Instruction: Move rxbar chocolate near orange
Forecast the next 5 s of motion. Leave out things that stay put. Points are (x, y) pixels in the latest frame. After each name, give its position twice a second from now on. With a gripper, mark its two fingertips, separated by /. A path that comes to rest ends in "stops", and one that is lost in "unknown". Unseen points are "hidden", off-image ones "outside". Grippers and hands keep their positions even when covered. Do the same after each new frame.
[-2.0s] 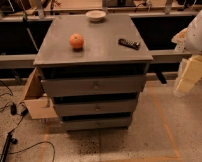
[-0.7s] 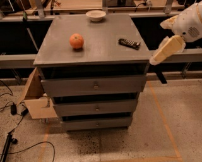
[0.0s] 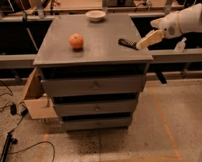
black rxbar chocolate bar: (129, 44) (129, 44) (129, 44) (129, 44) (129, 44) (129, 44) (128, 45) (128, 45) (129, 35) (132, 15) (129, 13)
robot gripper with yellow fingers: (138, 47)/(140, 42) (133, 46)/(135, 41) (128, 47)/(130, 42) (125, 49)/(128, 43) (125, 49)/(127, 44) (125, 49)/(127, 43) (126, 47)/(127, 42) (126, 47)/(127, 42) (128, 37)/(129, 33) (132, 19)/(133, 13) (129, 17)/(130, 10)

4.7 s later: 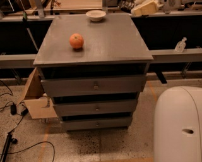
black rxbar chocolate bar: (133, 8) (127, 16) (121, 23) (118, 26) (113, 32) (105, 42) (99, 51) (95, 52) (92, 53) (91, 53) (91, 54)
robot gripper with yellow fingers: (133, 13)/(134, 6) (127, 19)/(128, 13) (120, 25)/(122, 20) (116, 29)/(118, 23) (111, 35)/(113, 29) (104, 45)/(106, 39) (98, 53)/(100, 48) (94, 54)/(96, 49) (91, 55)/(94, 50) (90, 55)/(92, 50) (94, 50)/(97, 45)

